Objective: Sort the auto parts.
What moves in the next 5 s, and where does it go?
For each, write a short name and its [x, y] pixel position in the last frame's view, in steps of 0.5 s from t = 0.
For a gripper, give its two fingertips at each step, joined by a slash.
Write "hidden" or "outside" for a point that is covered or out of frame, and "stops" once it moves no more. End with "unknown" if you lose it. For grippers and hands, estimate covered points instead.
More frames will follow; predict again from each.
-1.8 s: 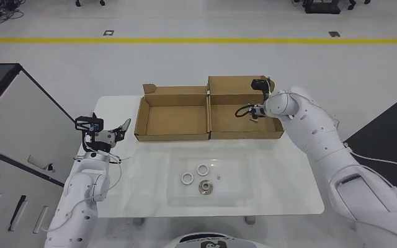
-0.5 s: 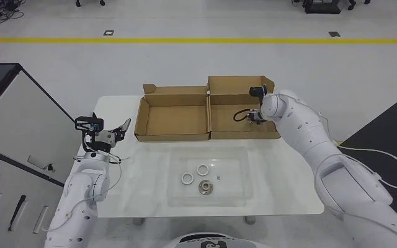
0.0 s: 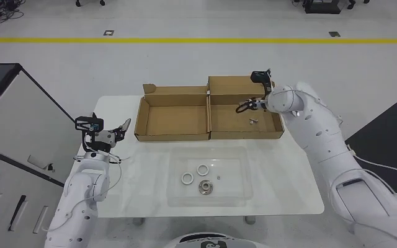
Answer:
small silver bolt: [218, 177] [218, 177] [218, 177] hidden hidden hidden hidden hidden hidden hidden [218, 167]
robot's right gripper: [238, 106]/[268, 106] [229, 127]/[258, 116] [213, 159]/[239, 137] [212, 177]/[236, 151] [212, 183]/[235, 157] [214, 185]/[237, 159] [212, 187]/[231, 163] [215, 185]/[226, 170] [215, 180]/[223, 171] [220, 175]/[220, 175] [221, 166]/[221, 166]

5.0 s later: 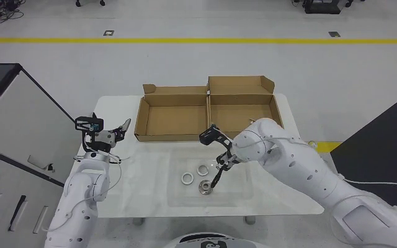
small silver bolt: [218, 167] [223, 166] [223, 165] [236, 151] [260, 131] [288, 120] [298, 116] [281, 111] [277, 106] [289, 102] [287, 98]
robot's right gripper: [221, 166]/[221, 166] [226, 164]/[226, 164] [225, 165]/[225, 165] [236, 142]/[236, 142] [258, 130]/[258, 130] [282, 122]/[281, 122] [291, 118]/[290, 119] [259, 109]/[258, 109] [285, 110]/[284, 111] [268, 111]/[267, 111] [290, 110]/[290, 110]

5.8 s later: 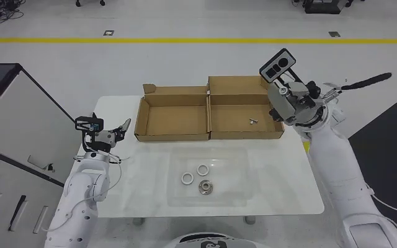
small silver bolt: [283, 91] [257, 86] [249, 91] hidden hidden hidden hidden [238, 116] [236, 114] stops
robot's left gripper: [91, 115]/[131, 121] [91, 115]/[131, 121] [91, 115]/[131, 121] [91, 115]/[131, 121] [91, 115]/[131, 121] [91, 115]/[131, 121] [91, 115]/[131, 121] [91, 115]/[131, 121] [91, 115]/[131, 121] [91, 115]/[131, 121] [108, 107]/[147, 121]
robot's right gripper: [278, 95]/[277, 95] [256, 88]/[256, 89] [250, 92]/[250, 92] [242, 104]/[242, 104] [242, 117]/[242, 118] [243, 122]/[244, 122] [231, 112]/[254, 118] [230, 95]/[254, 108] [263, 108]/[271, 127] [292, 114]/[285, 137] [292, 114]/[285, 137]

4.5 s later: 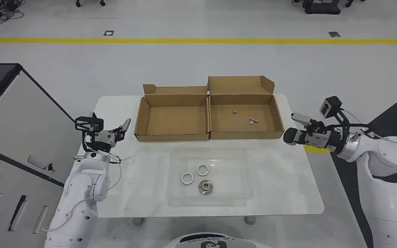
robot's left gripper: [91, 115]/[131, 121] [108, 107]/[147, 121] [154, 105]/[182, 135] [188, 120]/[203, 159] [203, 139]/[212, 177] [203, 143]/[210, 180] [205, 150]/[210, 182] [202, 151]/[206, 178] [200, 151]/[203, 173] [201, 154]/[203, 171] [203, 158]/[204, 174]

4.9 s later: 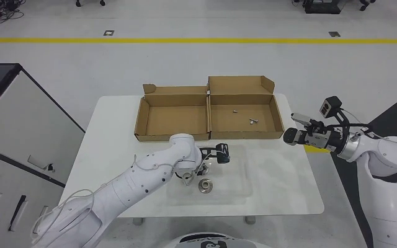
silver metal ring: [203, 169] [204, 172] [205, 172] [205, 172] [209, 170] [215, 164] [215, 160] [215, 139] [207, 127] [187, 121] [170, 116]
robot's left gripper: [202, 156]/[203, 173] [204, 160]/[205, 176] [204, 160]/[205, 176] [205, 162]/[205, 176] [208, 165]/[208, 166] [215, 158]/[215, 159] [215, 154]/[215, 155] [217, 133]/[217, 133] [214, 119]/[214, 120] [202, 113]/[201, 114] [186, 107]/[185, 108]

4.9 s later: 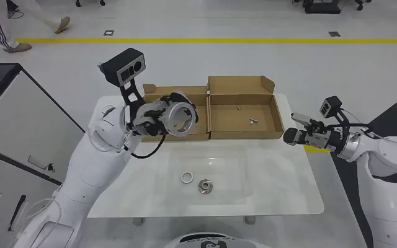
silver metal ring: [181, 119] [128, 105] [140, 102] [127, 96] [118, 93] [123, 93] [127, 93] [171, 89] [216, 97] [220, 103] [213, 110]
robot's left gripper: [194, 109]/[193, 110] [143, 95]/[142, 96] [155, 89]/[154, 90] [165, 91]/[164, 92] [160, 86]/[158, 87] [166, 89]/[165, 90] [147, 82]/[146, 82] [185, 80]/[184, 81] [222, 92]/[222, 93] [220, 100]/[220, 101] [210, 106]/[210, 106]

